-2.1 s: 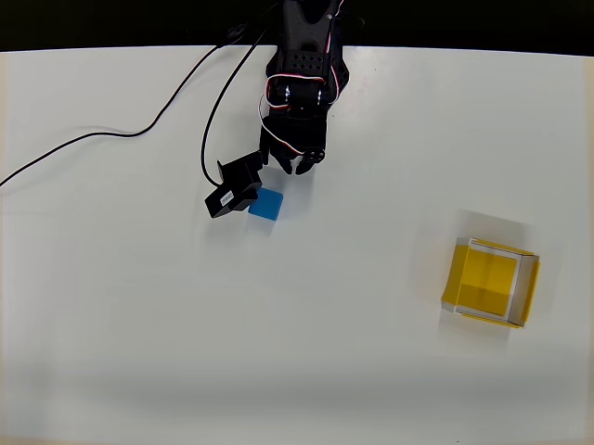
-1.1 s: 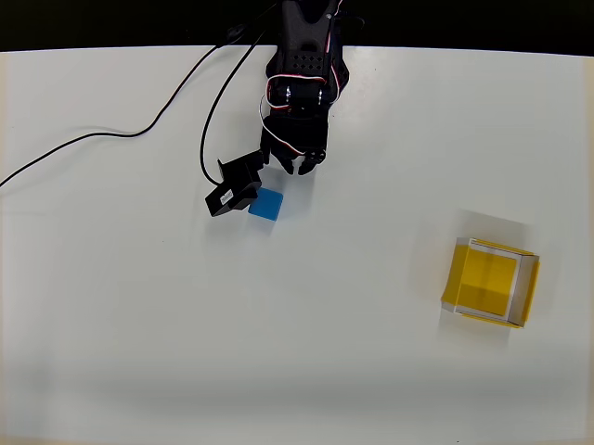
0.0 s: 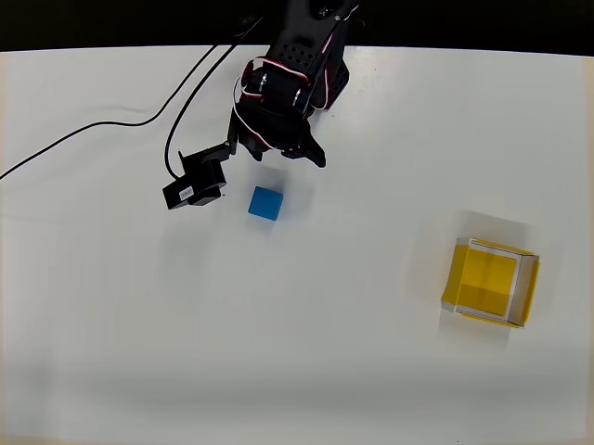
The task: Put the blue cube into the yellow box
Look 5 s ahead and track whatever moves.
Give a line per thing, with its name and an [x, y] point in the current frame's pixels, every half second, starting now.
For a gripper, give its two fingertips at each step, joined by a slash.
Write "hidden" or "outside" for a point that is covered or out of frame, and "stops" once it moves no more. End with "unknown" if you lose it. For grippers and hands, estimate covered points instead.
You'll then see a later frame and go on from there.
blue cube: [265, 203] [265, 203] [265, 203] [265, 203] [265, 203] [265, 203] [265, 203] [264, 203] [262, 204] [261, 211] [273, 228]
gripper: [263, 159]/[316, 169] [227, 178]/[279, 197] [237, 193]/[292, 214] [244, 200]/[297, 220] [247, 202]/[298, 221] [255, 194]/[305, 209] [252, 197]/[293, 209] [254, 198]/[283, 204] [249, 204]/[274, 209] [247, 211]/[272, 214] [248, 232]/[272, 233]

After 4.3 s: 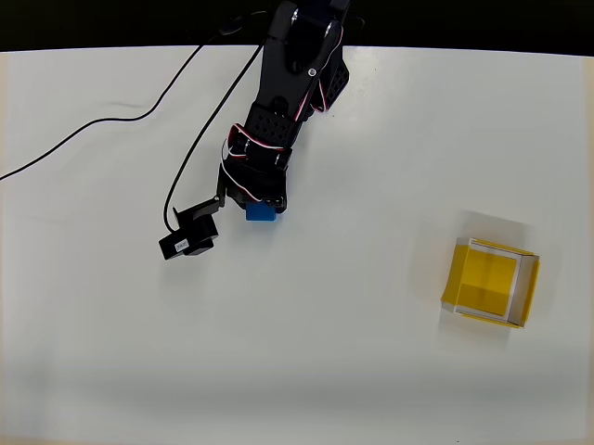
blue cube: [261, 206] [261, 219] [310, 245] [372, 275] [433, 305] [463, 297] [493, 288] [496, 284] stops
gripper: [249, 207]/[273, 211] [246, 222]/[270, 224] [262, 258]/[287, 256] [333, 294]/[357, 285] [420, 324]/[443, 310] [494, 299]/[513, 280] [495, 304]/[514, 286] [493, 307]/[516, 287] [485, 310]/[508, 290] [396, 340]/[404, 337] [327, 280]/[330, 280]

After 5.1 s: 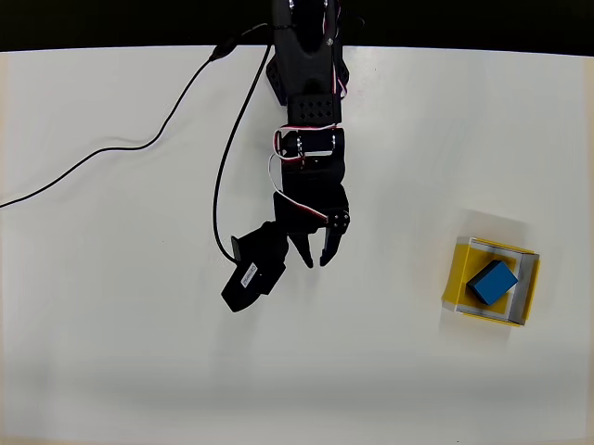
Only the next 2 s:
gripper: [315, 269]/[318, 269] [291, 215]/[293, 215] [292, 179]/[294, 179] [292, 172]/[294, 172] [292, 172]/[295, 172]

